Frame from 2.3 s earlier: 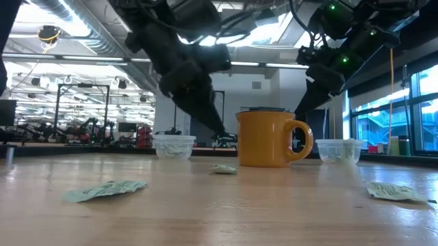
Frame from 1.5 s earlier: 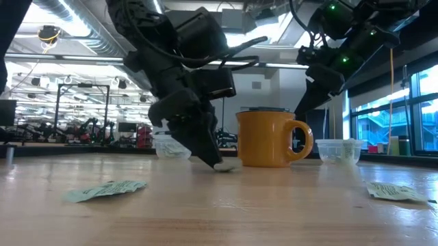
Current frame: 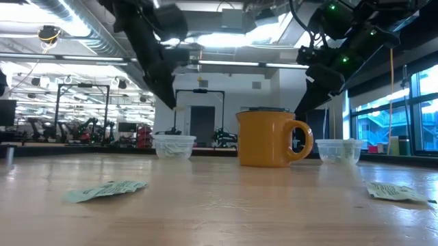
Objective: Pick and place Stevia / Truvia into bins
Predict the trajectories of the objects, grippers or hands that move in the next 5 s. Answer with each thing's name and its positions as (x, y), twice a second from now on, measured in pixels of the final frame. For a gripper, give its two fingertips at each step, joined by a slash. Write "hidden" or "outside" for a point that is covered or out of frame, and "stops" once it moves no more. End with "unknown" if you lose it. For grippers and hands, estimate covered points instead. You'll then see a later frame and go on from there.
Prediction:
small green sweetener packet: (178, 109) (175, 134) (173, 145) stops
small green sweetener packet: (107, 191) (107, 191) (107, 191) (107, 191) (107, 191) (107, 191) (107, 188) (112, 163) (147, 118) (176, 105) (176, 129)
robot's left gripper: (174, 108)/(174, 108) (168, 137)/(168, 137) (170, 123)/(172, 123) (178, 89)/(174, 85) (160, 117)/(152, 114) (146, 165)/(133, 164) (132, 175)/(118, 175) (131, 176)/(131, 176) (163, 94)/(163, 94) (172, 104)/(172, 104) (175, 131)/(175, 131)

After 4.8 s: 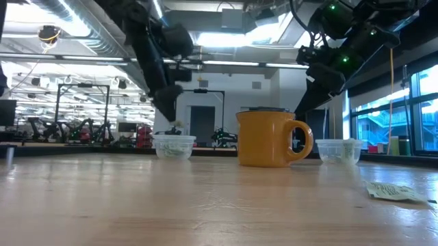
small green sweetener packet: (176, 124) (175, 137) (175, 144) stops
white printed sweetener packet: (396, 192) (396, 192) (396, 192) (396, 192) (395, 191) (389, 187) (375, 145) (352, 75) (346, 92) (338, 113) (338, 128)
robot's left gripper: (173, 122)/(173, 122) (177, 133)/(178, 133) (173, 115)/(174, 115) (176, 63)/(178, 61) (162, 68)/(163, 65) stops
robot's right gripper: (296, 115)/(298, 115) (297, 116)/(299, 115) (293, 104)/(293, 104) (333, 70)/(321, 74) (377, 128)/(354, 130) (378, 188)/(354, 183) (367, 187)/(366, 187) (350, 87)/(350, 88) (346, 90)/(346, 90) (344, 108)/(344, 108) (336, 130)/(336, 130)

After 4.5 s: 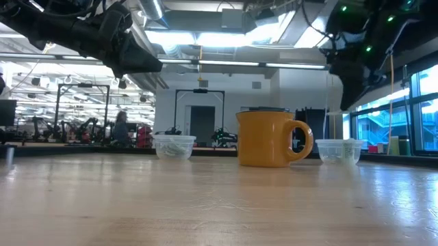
white printed sweetener packet: (338, 113) (338, 128) (337, 143) (337, 152) stops
robot's left gripper: (161, 68)/(162, 65) (161, 68)/(162, 65) (161, 69)/(162, 66) (153, 46)/(153, 42) (130, 42)/(129, 38) (119, 43)/(118, 38) (118, 47)/(117, 42) (120, 55)/(119, 51) (121, 62)/(121, 58) stops
robot's right gripper: (344, 108)/(344, 108) (336, 130)/(336, 130) (338, 139)/(339, 138) (331, 115)/(335, 115) (328, 82)/(330, 85) (342, 68)/(343, 73) (343, 50)/(343, 55) (334, 64)/(334, 69) (334, 69)/(334, 73) stops

